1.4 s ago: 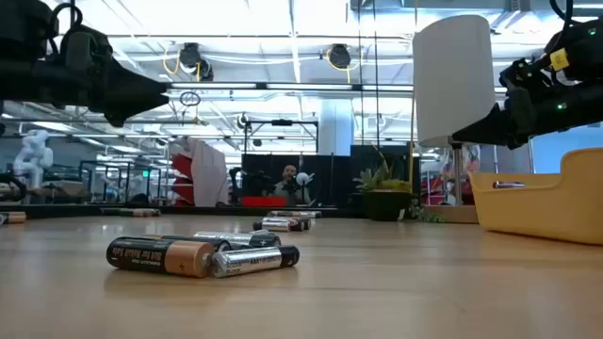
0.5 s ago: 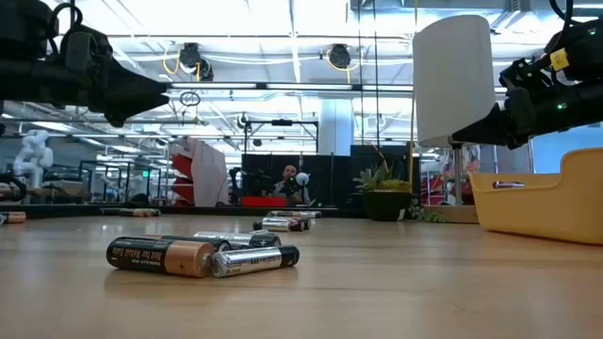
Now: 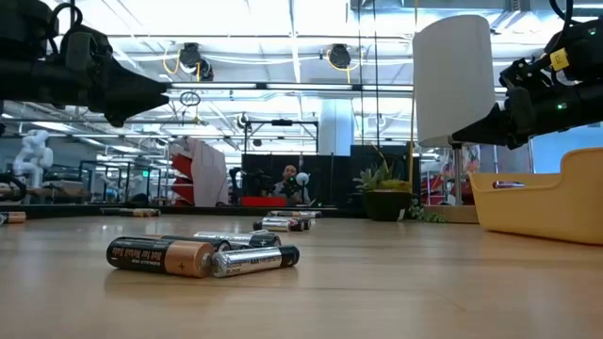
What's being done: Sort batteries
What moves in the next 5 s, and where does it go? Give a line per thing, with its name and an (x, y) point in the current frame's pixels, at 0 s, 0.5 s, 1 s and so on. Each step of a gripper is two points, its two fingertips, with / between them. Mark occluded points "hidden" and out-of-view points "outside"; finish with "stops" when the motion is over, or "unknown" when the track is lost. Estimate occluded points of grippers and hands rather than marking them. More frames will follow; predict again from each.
robot's left gripper: (170, 101)/(168, 90) (170, 101)/(168, 91) (170, 101)/(168, 91) (170, 101)/(168, 91) (170, 102)/(168, 90) (171, 98)/(168, 80) (170, 65)/(162, 45) (192, 69)/(185, 53) (205, 81)/(200, 68) (215, 48)/(210, 38) (215, 50)/(210, 40)
robot's right gripper: (450, 138)/(450, 138) (450, 138)/(450, 138) (450, 138)/(450, 138) (450, 138)/(450, 138) (448, 128)/(448, 128) (447, 100)/(447, 100) (445, 29)/(444, 34) (356, 26)/(352, 37) (292, 141)/(293, 143) (302, 198)/(305, 198) (299, 195)/(304, 195)

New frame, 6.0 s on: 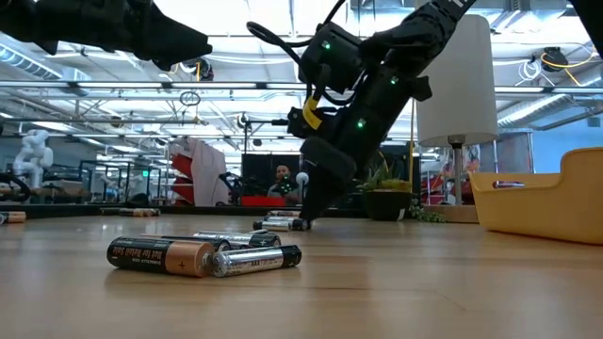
black and copper battery: (296, 223) (296, 223) (316, 188) (434, 148) (534, 131) (556, 138) hidden hidden hidden hidden hidden
robot's left gripper: (215, 51)/(210, 41) (214, 51)/(210, 42) (214, 51)/(210, 42) (213, 53)/(207, 43) (215, 44)/(208, 32) (212, 57)/(206, 45) (204, 87)/(197, 76) (193, 99)/(183, 86) (184, 90)/(171, 75) (175, 136)/(166, 127) (174, 148)/(169, 138)
robot's right gripper: (300, 219)/(305, 218) (304, 230)/(306, 230) (320, 192)/(321, 192) (452, 121)/(453, 121) (572, 120)/(573, 120) (580, 130)/(580, 129) (581, 120)/(583, 121) (337, 67)/(347, 81) (306, 209)/(319, 207) (294, 210)/(306, 210) (292, 209)/(302, 210)

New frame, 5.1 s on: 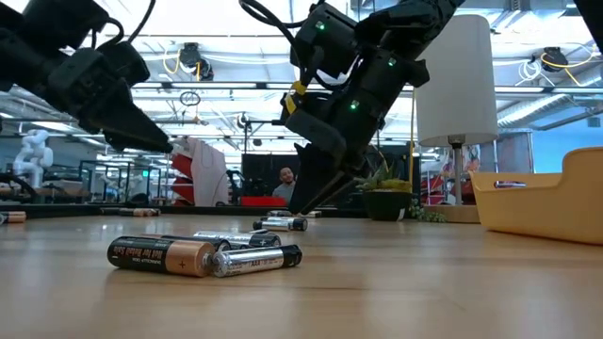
silver and black battery: (285, 224) (307, 169) (329, 115) (351, 60) hidden hidden hidden hidden hidden hidden hidden
robot's left gripper: (172, 153)/(166, 143) (171, 158)/(166, 149) (171, 158)/(165, 149) (183, 118)/(170, 102) (191, 100)/(177, 84) (202, 88)/(194, 65) (101, 106)/(75, 61) outside outside outside outside
robot's right gripper: (292, 209)/(301, 210) (293, 240)/(299, 238) (309, 216)/(310, 216) (368, 57)/(368, 60) outside outside outside outside outside outside outside

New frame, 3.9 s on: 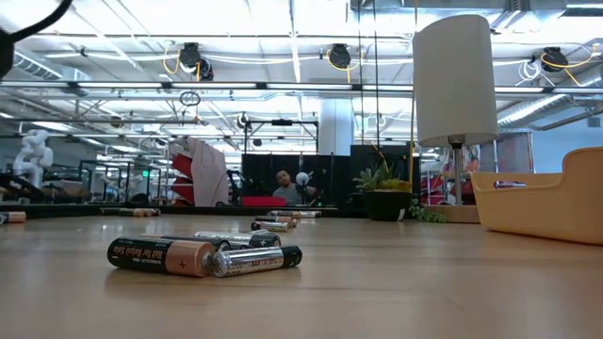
black and copper battery: hidden hidden hidden hidden (143, 16) hidden hidden hidden hidden (416, 49) (499, 123)
robot's left gripper: outside outside outside outside (83, 107)/(76, 96) outside outside outside outside (255, 40)/(248, 9) (205, 100)/(199, 81)
robot's right gripper: outside outside outside outside outside/(373, 6) outside outside outside outside (356, 5)/(356, 9) (488, 135)/(489, 136)

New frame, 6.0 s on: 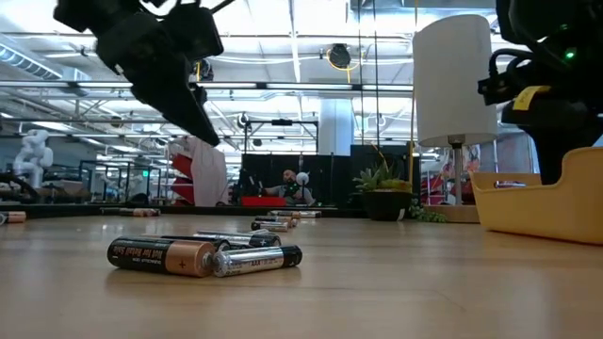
black and copper battery: (276, 221) (276, 221) (276, 221) (276, 221) (315, 152) (346, 55) (352, 8) (354, 2) (354, 1) (362, 17) (452, 109)
robot's left gripper: (222, 146)/(215, 139) (264, 188)/(261, 187) (270, 221)/(267, 223) (266, 236)/(265, 237) (307, 197)/(307, 196) (351, 44)/(348, 39) (352, 9)/(348, 3) (354, 9)/(351, 2) (355, 1)/outside (356, 27)/(349, 9) (302, 119)/(299, 107)
robot's right gripper: (549, 184)/(558, 178) (482, 133)/(491, 130) (447, 104)/(456, 103) (447, 104)/(455, 103) (411, 98)/(420, 97) (362, 30)/(367, 42) outside/(359, 7) outside outside (352, 1)/(353, 4) (443, 105)/(445, 106)

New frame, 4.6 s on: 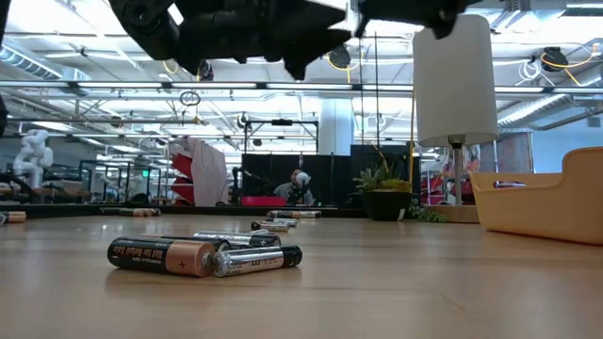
black and copper battery: (364, 21) (474, 131) (527, 176) hidden hidden hidden hidden hidden hidden hidden hidden
thin silver and black battery: (269, 226) (269, 226) (269, 226) (269, 226) (269, 226) (269, 226) (269, 226) (312, 64) hidden hidden hidden
robot's left gripper: (350, 41)/(343, 22) (299, 127)/(297, 116) (300, 127)/(298, 116) (297, 123)/(289, 110) (282, 195)/(272, 196) (277, 237)/(271, 240) (276, 234)/(275, 235) (322, 55)/(320, 52) outside outside outside
robot's right gripper: (364, 10)/(365, 13) (469, 133)/(470, 134) (513, 175)/(517, 175) (496, 154)/(509, 155) (390, 35)/(397, 50) (377, 55)/(384, 67) (376, 57)/(383, 68) (370, 106)/(377, 106) (326, 31)/(336, 46) outside/(320, 17) outside/(315, 12)

